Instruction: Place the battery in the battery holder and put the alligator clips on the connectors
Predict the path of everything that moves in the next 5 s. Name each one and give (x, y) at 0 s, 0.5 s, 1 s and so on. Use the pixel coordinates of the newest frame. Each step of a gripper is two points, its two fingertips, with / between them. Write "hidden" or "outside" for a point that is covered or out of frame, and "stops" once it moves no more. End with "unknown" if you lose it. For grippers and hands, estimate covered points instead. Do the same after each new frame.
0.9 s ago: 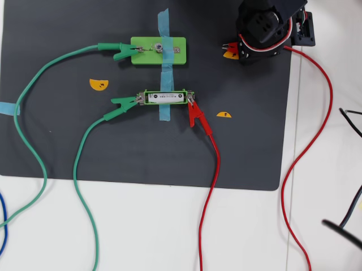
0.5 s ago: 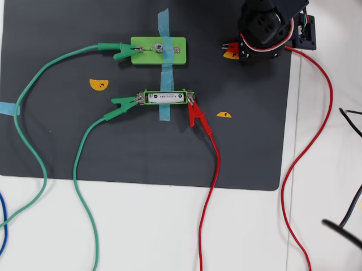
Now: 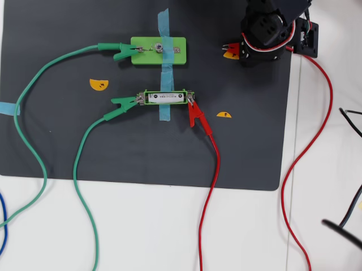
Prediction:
red alligator clip: (244, 50) (244, 50) (243, 52) (242, 55) (241, 55) (240, 54) (234, 54) (226, 54) (218, 54) (209, 56) (205, 57)
black robot gripper: (246, 64)/(245, 43) (248, 73)/(247, 45) (247, 71)/(246, 46) (246, 69)/(244, 49) (245, 67)/(244, 49) (244, 63)/(244, 49) (237, 62)/(238, 49) (229, 62)/(231, 49) (221, 62)/(223, 48) (213, 65)/(214, 51) (209, 66)/(211, 52)

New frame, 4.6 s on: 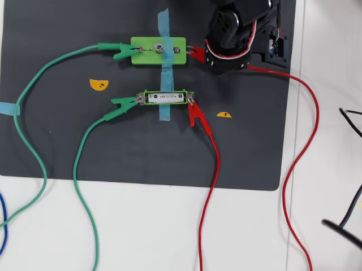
red alligator clip: (207, 56) (204, 57) (202, 58) (196, 57) stops
black robot gripper: (211, 66)/(213, 51) (208, 67)/(210, 52) (206, 68)/(208, 53) (200, 67)/(202, 52) (197, 94)/(201, 52) (191, 94)/(194, 56) (184, 86)/(186, 61) (178, 77)/(178, 67) (165, 53)/(165, 49) (164, 54)/(164, 49) (161, 55)/(161, 51)

